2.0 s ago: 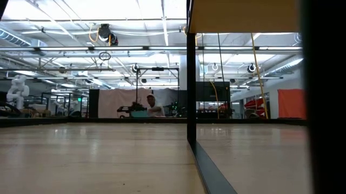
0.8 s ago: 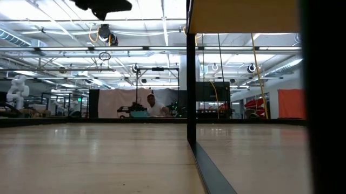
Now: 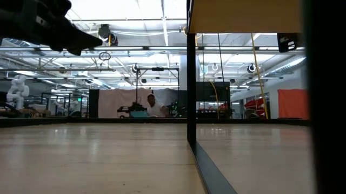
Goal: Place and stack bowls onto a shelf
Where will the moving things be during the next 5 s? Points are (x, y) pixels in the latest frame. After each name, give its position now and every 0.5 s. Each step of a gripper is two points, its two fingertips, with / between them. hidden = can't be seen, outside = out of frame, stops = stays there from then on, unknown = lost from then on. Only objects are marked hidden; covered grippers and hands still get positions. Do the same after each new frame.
robot's left gripper: (102, 41)/(102, 41) (92, 54)/(92, 54) (90, 57)/(89, 57) (90, 57)/(89, 57) (90, 56)/(90, 55) (90, 54)/(90, 54) (90, 55)/(90, 55) (90, 57)/(90, 57) (90, 57)/(90, 57) (85, 46)/(85, 45) (81, 44)/(81, 44)
robot's right gripper: (278, 28)/(278, 28) (281, 33)/(281, 33) (285, 43)/(285, 43) (294, 37)/(294, 37) (281, 47)/(281, 47) (271, 54)/(271, 54) (268, 58)/(268, 58) (269, 55)/(269, 55) (272, 52)/(272, 52) stops

